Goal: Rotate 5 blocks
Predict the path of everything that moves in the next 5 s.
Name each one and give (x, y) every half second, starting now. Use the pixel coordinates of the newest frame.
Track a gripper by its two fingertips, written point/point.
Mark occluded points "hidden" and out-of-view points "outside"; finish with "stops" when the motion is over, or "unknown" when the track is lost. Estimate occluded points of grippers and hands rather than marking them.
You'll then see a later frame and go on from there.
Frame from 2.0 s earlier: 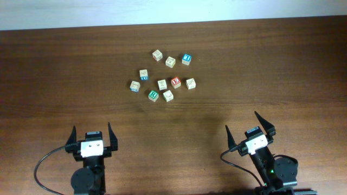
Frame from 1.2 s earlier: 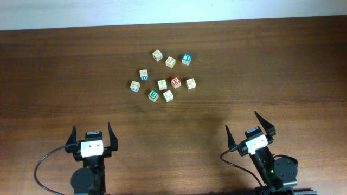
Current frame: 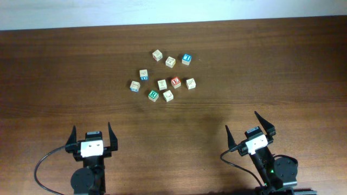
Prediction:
robot's left gripper: (76, 126)/(107, 123) (77, 126)/(108, 123) (78, 124)/(110, 122) (76, 122)/(109, 120) (80, 111)/(112, 112) (91, 92)/(122, 98) (101, 85)/(129, 92) (108, 81)/(133, 86) (107, 85)/(132, 88) (96, 76)/(118, 71) (94, 80)/(116, 73)
robot's right gripper: (227, 126)/(254, 112) (227, 125)/(254, 112) (228, 124)/(255, 111) (231, 121)/(260, 108) (235, 120)/(266, 107) (235, 113)/(267, 96) (226, 91)/(252, 73) (218, 88)/(241, 72) (212, 82)/(232, 78) (191, 65)/(211, 62) (187, 74)/(201, 71)

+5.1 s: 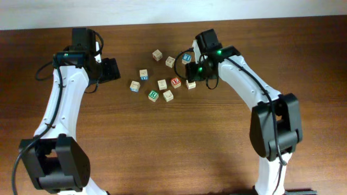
wooden block with red side: (191, 83) (191, 83) (191, 83) (192, 86) (194, 93) (200, 114) stops
plain wooden block: (168, 96) (168, 96) (168, 96) (168, 96) (168, 96) (168, 96) (168, 96) (168, 96) (170, 97) (175, 105) (180, 114)
robot's left gripper: (94, 80)/(116, 73) (94, 80)/(116, 73) (93, 80)/(117, 73) (93, 80)/(117, 73) (93, 80)/(117, 73) (93, 80)/(117, 73) (92, 80)/(118, 73) (90, 80)/(116, 73) (76, 84)/(102, 74) stops
robot's right gripper: (187, 77)/(201, 74) (184, 81)/(195, 79) (188, 82)/(196, 80) (188, 83)/(194, 82) (191, 95)/(196, 94) (196, 113)/(205, 112) (189, 100)/(200, 99) (162, 97)/(175, 91) (166, 95)/(172, 91) (172, 107)/(179, 105) (176, 116)/(186, 114)

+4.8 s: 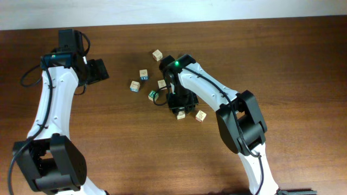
green R block: (153, 96) (153, 96) (153, 96) (154, 98) (159, 108) (163, 113) stops
robot's left gripper: (76, 84)/(102, 74) (76, 84)/(102, 74) (76, 84)/(102, 74) (76, 84)/(102, 74) (76, 84)/(102, 74) (76, 84)/(102, 74) (76, 84)/(102, 74) (76, 79)/(102, 70) (36, 87)/(58, 66) stops
robot's right gripper: (177, 115)/(185, 114) (163, 98)/(177, 95) (145, 85)/(160, 86) (149, 92)/(161, 93) (155, 105)/(161, 105) (159, 116)/(168, 115) (150, 104)/(167, 101) (134, 80)/(150, 79) (127, 79)/(143, 81) (128, 84)/(139, 85) (133, 87)/(141, 87)

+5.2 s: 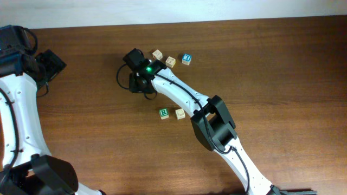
wooden block with blue side: (138, 88) (147, 104) (152, 113) stops
robot's right gripper: (135, 89)/(142, 89) (148, 115)/(156, 114) (149, 121)/(159, 119) (145, 97)/(158, 94) (174, 70)/(191, 65) (172, 84)/(189, 78) (173, 80)/(182, 76) (179, 88)/(187, 86) (177, 84)/(190, 79) (174, 78)/(185, 72) (174, 81)/(181, 77)

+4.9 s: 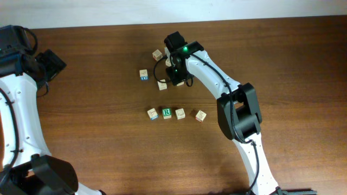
wooden block with red side: (201, 116) (201, 116) (201, 116) (201, 116) (201, 116) (193, 114) (186, 114) (180, 114) (180, 114) (179, 114) (177, 115)
plain wooden block: (180, 114) (180, 114) (180, 114) (180, 114) (180, 114) (180, 114) (177, 114) (172, 115) (172, 115) (171, 115) (169, 116)
red E block: (179, 81) (181, 81) (190, 84) (203, 99) (216, 113) (204, 114) (195, 113) (191, 114) (191, 114) (190, 114) (185, 114)
robot's right gripper: (173, 81)/(182, 77) (178, 85)/(184, 83) (188, 47)/(196, 46) (210, 71)/(219, 71) (212, 111)/(219, 112) (203, 114)/(209, 116) (193, 110)/(199, 111) (185, 112)/(198, 114) (187, 109)/(201, 110) (198, 115)/(205, 116) (192, 111)/(198, 112)

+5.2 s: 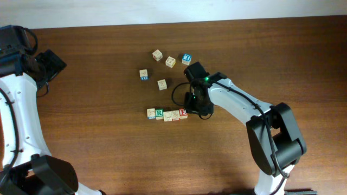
robot's right gripper: (189, 111)/(196, 112) (178, 93)/(187, 93) (154, 98)/(163, 97) (150, 105)/(158, 103) (151, 108)/(159, 106) (151, 109)/(159, 107) (150, 109)/(157, 106) (150, 111)/(158, 109) (147, 106)/(156, 104) (173, 81)/(186, 80) (176, 103)/(190, 100)

